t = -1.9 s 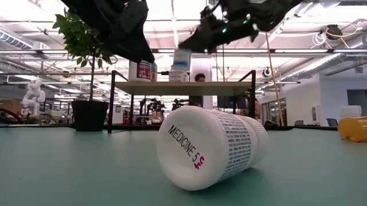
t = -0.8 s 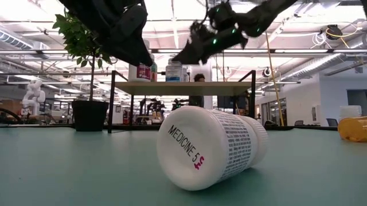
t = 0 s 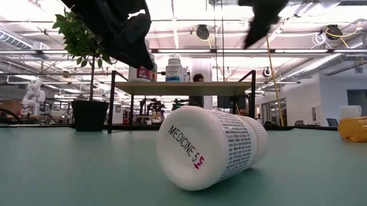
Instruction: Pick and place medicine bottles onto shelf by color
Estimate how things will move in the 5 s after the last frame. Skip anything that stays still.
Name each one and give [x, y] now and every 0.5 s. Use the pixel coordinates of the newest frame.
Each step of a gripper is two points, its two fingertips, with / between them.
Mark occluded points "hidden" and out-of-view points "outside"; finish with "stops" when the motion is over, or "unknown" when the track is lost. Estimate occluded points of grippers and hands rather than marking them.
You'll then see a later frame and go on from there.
robot's left gripper: [141, 68]/[153, 69] [161, 63]/[171, 62] [193, 44]/[202, 33] [265, 12]/outside outside outside outside outside outside outside outside
robot's right gripper: [247, 42]/[246, 47] [336, 74]/[331, 78] outside outside outside outside outside outside outside outside outside

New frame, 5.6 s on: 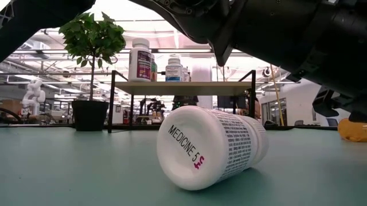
green bottle with green cap: hidden hidden hidden hidden hidden [364, 118] [356, 81] [352, 38] [345, 31] [327, 26] [310, 21]
robot's left gripper: outside outside outside outside outside outside outside [363, 30]/outside [364, 28]/outside [365, 29]/outside [312, 42]/outside

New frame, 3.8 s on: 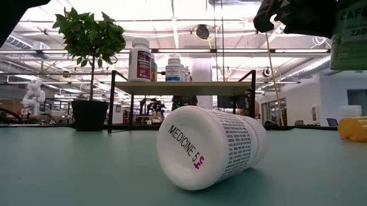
green bottle with green cap: [352, 33] [334, 28] [317, 23] [299, 18] [267, 37] [234, 56] [207, 71] [206, 71] stops
robot's left gripper: [363, 28]/outside [366, 28]/outside [353, 35]/outside [265, 33]/[313, 23] [213, 104]/[237, 119] [173, 108]/[190, 117] [145, 104]/[159, 104] [145, 107]/[156, 110] [139, 106]/[149, 113] stops
robot's right gripper: outside outside outside outside [226, 10]/[223, 17] [201, 50]/[201, 54] [208, 57]/[206, 62] [207, 56]/[203, 61] [206, 59]/[203, 63] [205, 64]/[202, 68] [204, 64]/[202, 68]

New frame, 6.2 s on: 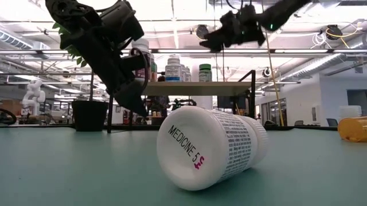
small plain white bottle: [350, 117] [350, 117] [350, 117] [350, 117] [350, 117] [350, 117] [350, 117] [350, 117] [342, 112] [322, 98] [251, 64]
robot's left gripper: [140, 108]/[147, 116] [152, 101]/[159, 105] [163, 98]/[171, 99] [168, 102]/[175, 99] [173, 101]/[180, 95] stops
robot's right gripper: [205, 34]/[200, 40] [201, 23]/[197, 32] [224, 48]/[218, 56] [280, 75]/[276, 83] [267, 76]/[261, 86] [301, 91]/[299, 97] [340, 101]/[339, 102] [344, 101]/[345, 103] [346, 107]/[348, 108] [333, 99]/[334, 101] [244, 39]/[245, 44]

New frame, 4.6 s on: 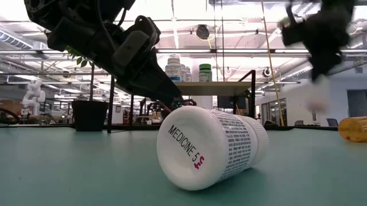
small plain white bottle: [317, 94] [226, 53] [212, 71] [209, 75] [207, 76] [206, 77] [206, 77] [206, 77] [205, 77] hidden hidden
orange pill bottle: [356, 129] [351, 128] [343, 127] stops
white bottle marked MEDICINE 5: [212, 148] [212, 148] [212, 148] [212, 148] [212, 148] [212, 148] [212, 148] [212, 148] [212, 148] [211, 147] [201, 143]
robot's left gripper: [174, 101]/[181, 95] [173, 101]/[180, 94] [172, 102]/[178, 94] [171, 102]/[178, 95] [171, 102]/[178, 95] [171, 102]/[178, 95] [175, 87]/[187, 67] [196, 53]/[236, 4] [184, 131]/[263, 77] [190, 156]/[261, 133] [190, 172]/[224, 170]
robot's right gripper: [312, 78]/[314, 82] [224, 41]/[226, 44] [208, 66]/[211, 67] [209, 69]/[211, 70] [206, 67]/[210, 68] [212, 34]/[215, 38] [246, 31]/[243, 40] [293, 23]/[280, 43] [309, 2]/[288, 31] [306, 29]/[290, 53] [310, 25]/[291, 49]

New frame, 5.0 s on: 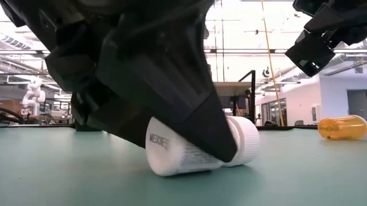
white bottle marked MEDICINE 5: [201, 143] hidden hidden hidden hidden hidden hidden hidden [239, 11] [231, 27] [217, 33]
robot's left gripper: [189, 171]/[227, 168] [277, 11]/outside outside outside outside outside outside [242, 5]/outside [214, 22]/outside [206, 44]/[246, 19] [213, 50]/[234, 42]
robot's right gripper: [307, 28]/[290, 52] outside outside outside outside outside outside outside outside/[243, 17] [234, 3]/[237, 26] [223, 16]/[227, 35]

